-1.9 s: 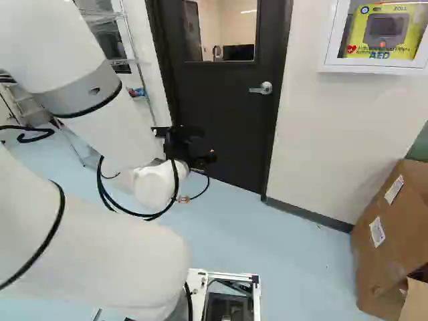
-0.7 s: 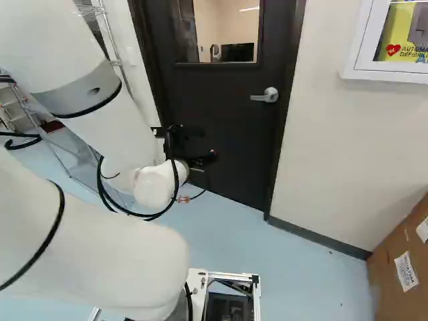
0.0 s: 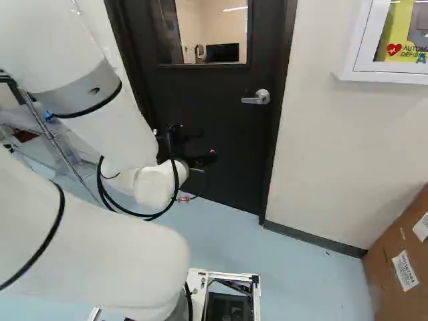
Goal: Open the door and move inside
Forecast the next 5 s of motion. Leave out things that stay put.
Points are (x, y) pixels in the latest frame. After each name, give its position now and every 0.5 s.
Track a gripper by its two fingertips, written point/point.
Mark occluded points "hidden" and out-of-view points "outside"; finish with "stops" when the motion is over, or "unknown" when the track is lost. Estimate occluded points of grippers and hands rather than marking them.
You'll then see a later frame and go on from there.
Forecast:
black door with window and silver lever handle: (206, 99) (184, 101) (172, 102) stops
black robot gripper: (215, 154)/(209, 153) (215, 154)/(209, 153) (215, 154)/(209, 153) (215, 154)/(209, 153) (216, 152)/(210, 150) (216, 148)/(210, 147) (216, 141)/(210, 140) (216, 131)/(210, 130) (216, 121)/(210, 120) (216, 111)/(210, 110) (217, 105)/(211, 104)

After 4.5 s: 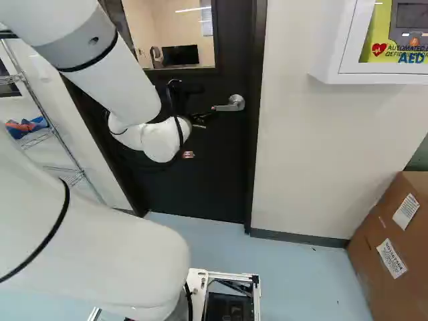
black robot gripper: (216, 110)/(210, 109) (217, 105)/(211, 103) (217, 99)/(212, 98) (219, 102)/(214, 101) (219, 110)/(214, 108) (220, 115)/(214, 114) (220, 119)/(214, 118) (220, 122)/(215, 121) (223, 115)/(218, 114) (225, 107)/(219, 105) (227, 101)/(221, 100)

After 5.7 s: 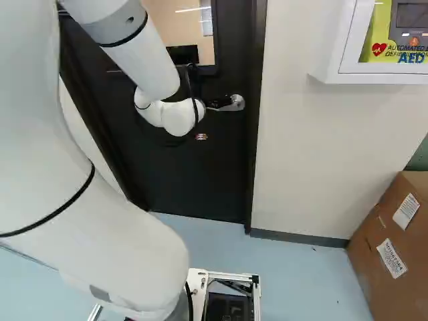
black robot gripper: (230, 100)/(225, 98) (230, 106)/(225, 105) (230, 114)/(225, 113) (231, 119)/(225, 118) (233, 121)/(228, 119) (238, 120)/(233, 118) (237, 117)/(232, 115) (234, 115)/(229, 113) (231, 113)/(227, 111) (221, 112)/(217, 110) (211, 111)/(207, 109)

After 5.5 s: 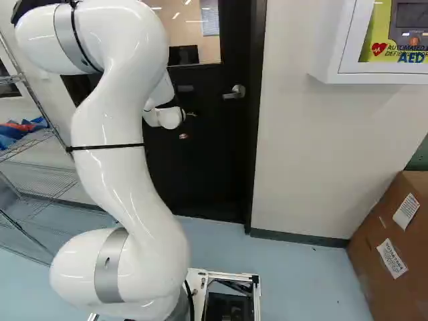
black robot gripper: (201, 110)/(197, 108) (199, 108)/(194, 107) (196, 107)/(192, 106) (194, 108)/(190, 106) (196, 109)/(192, 107) (198, 110)/(194, 109) (201, 112)/(196, 111) (204, 114)/(199, 113) (208, 118)/(203, 117) (213, 123)/(208, 122) (218, 128)/(212, 127)

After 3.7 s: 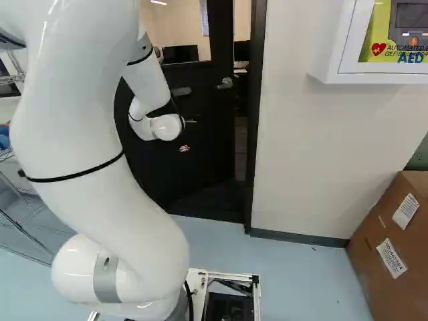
black door with window and silver lever handle: (165, 95) (165, 95) (165, 95) (165, 95) (165, 95) (165, 95) (166, 96) (172, 97) (183, 99) (188, 101) (186, 105)
black robot gripper: (205, 115)/(200, 114) (210, 120)/(205, 119) (215, 125)/(210, 124) (220, 129)/(214, 128) (222, 131)/(216, 130) stops

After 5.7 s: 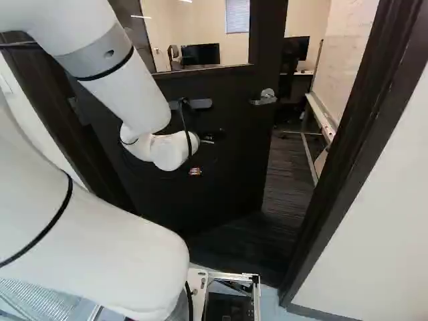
black door with window and silver lever handle: (184, 112) (184, 112) (184, 112) (184, 112) (183, 112) (178, 111) (172, 109) (166, 107) (160, 105) (155, 103) (150, 102)
black robot gripper: (224, 132)/(218, 130) (226, 133)/(220, 131) (229, 134)/(223, 132) (230, 135)/(224, 133) (229, 135)/(224, 132) (224, 131)/(219, 129) (219, 127)/(214, 125) (214, 124)/(209, 122) (209, 122)/(205, 120) (205, 120)/(200, 118) (201, 118)/(197, 116)

